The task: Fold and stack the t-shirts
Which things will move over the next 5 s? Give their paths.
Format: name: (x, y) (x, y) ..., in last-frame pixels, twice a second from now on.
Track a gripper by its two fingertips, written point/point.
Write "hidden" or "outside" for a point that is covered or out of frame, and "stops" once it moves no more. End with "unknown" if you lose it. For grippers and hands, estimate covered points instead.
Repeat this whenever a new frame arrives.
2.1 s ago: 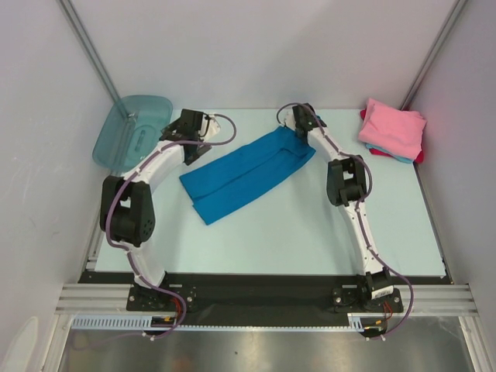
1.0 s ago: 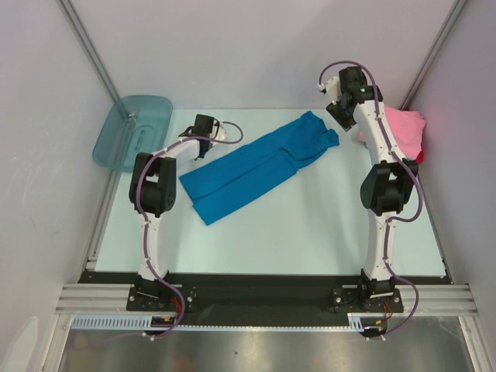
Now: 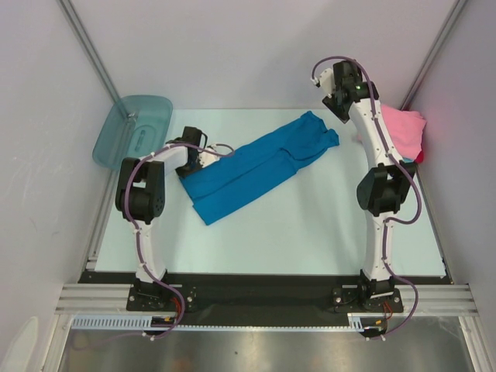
blue t-shirt: (257, 167) (257, 167) (258, 167) (259, 167) (261, 167) (268, 168) (280, 169) (295, 178) (296, 183) stops
robot's left gripper: (180, 174)/(180, 174) (184, 173)/(184, 173) (187, 182)/(187, 182) (189, 187)/(189, 187) (194, 191)/(194, 191) (214, 199)/(214, 199) (232, 212)/(232, 212) (283, 239)/(283, 239) (221, 202)/(221, 202) (176, 171)/(189, 189) (167, 162)/(183, 182)
robot's right gripper: (348, 117)/(357, 108) (344, 116)/(353, 107) (341, 116)/(350, 107) (340, 116)/(348, 108) (339, 116)/(347, 108) (339, 119)/(347, 110) (342, 116)/(351, 107) (330, 128)/(339, 121) (314, 144)/(322, 138) (294, 178)/(294, 178) (289, 197)/(289, 197)

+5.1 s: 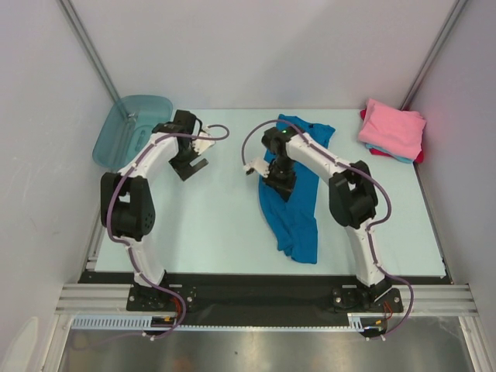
robot's left gripper: (167, 159)/(182, 178) (161, 148)/(178, 167) (159, 149)/(176, 168) (157, 148)/(174, 167) (155, 139)/(171, 159) (154, 138)/(171, 158) (155, 138)/(172, 157) (155, 137)/(172, 157) (155, 131)/(172, 151) stops
robot's right gripper: (285, 201)/(285, 201) (270, 225)/(270, 225) (276, 230)/(276, 230) (261, 223)/(261, 223) (245, 225)/(245, 225) (275, 219)/(275, 219) (282, 226)/(282, 226) (276, 222)/(276, 222) (266, 222)/(266, 222) (255, 222)/(255, 221) (258, 204)/(259, 199)

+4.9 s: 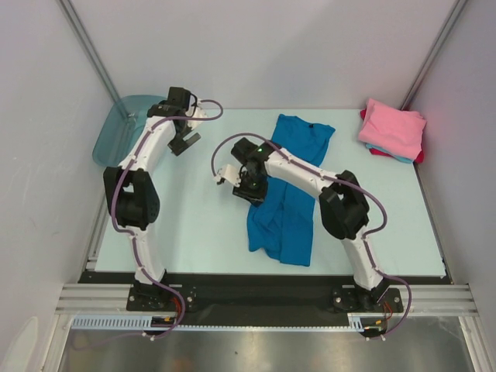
robot's left gripper: (156, 131)/(173, 151) (156, 126)/(172, 146) (156, 128)/(172, 149) (155, 153)/(175, 169) (147, 154)/(170, 169) (143, 152)/(167, 167) (144, 155)/(167, 170) (143, 164)/(166, 179) stops
robot's right gripper: (255, 207)/(256, 201) (281, 227)/(280, 221) (264, 225)/(264, 225) (258, 243)/(258, 243) (255, 247)/(255, 247) (242, 253)/(242, 253) (234, 254)/(233, 248) (247, 237)/(246, 225) (272, 244)/(271, 233) (284, 264)/(279, 245) (280, 271)/(273, 257)

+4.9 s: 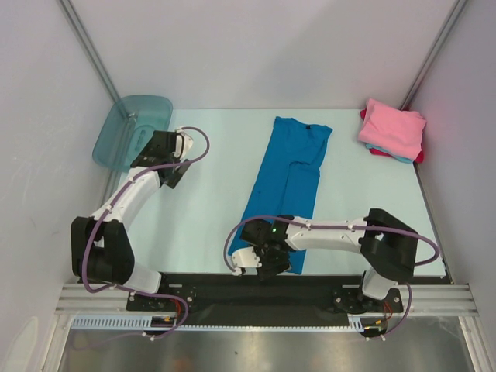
robot's right gripper: (281, 270)/(274, 253) (275, 266)/(272, 260) (273, 263)/(269, 256) (273, 264)/(269, 256) (274, 265)/(270, 257) (272, 262)/(272, 262) (273, 263)/(273, 262) (273, 263)/(273, 263) (270, 260)/(267, 253) (272, 259)/(267, 249) (265, 261)/(260, 251)

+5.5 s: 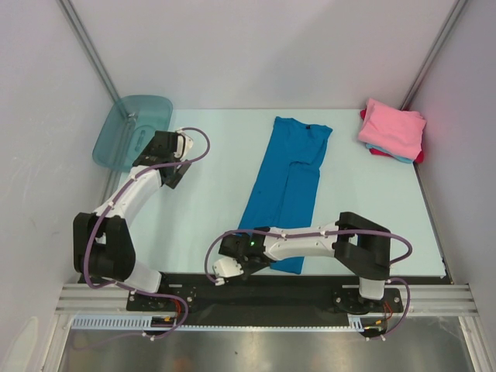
robot's right gripper: (260, 260)/(260, 260) (263, 255)/(263, 255) (266, 251)/(266, 251) (269, 258)/(269, 258) (277, 269)/(276, 267) (272, 268)/(268, 258) (261, 273)/(258, 259) (268, 276)/(266, 261) (271, 274)/(269, 259) stops

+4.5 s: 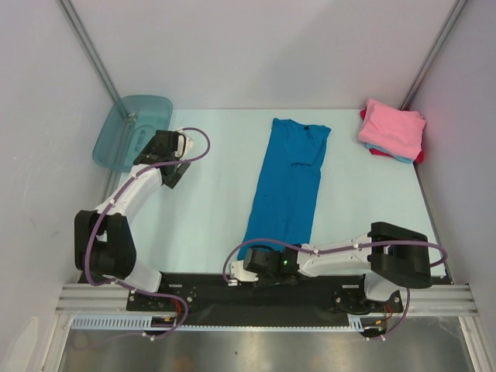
blue t-shirt: (287, 197) (287, 197) (287, 198) (288, 197) (288, 197) (289, 195) (290, 187) (291, 179) (291, 175) stops
robot's right gripper: (272, 273)/(270, 260) (272, 273)/(270, 262) (273, 274)/(271, 266) (275, 274)/(275, 274) (276, 259)/(276, 259) (272, 245)/(272, 245) (275, 218)/(275, 218) (280, 189)/(280, 189) (285, 178)/(285, 178) (290, 169)/(290, 169) (293, 163)/(299, 147)

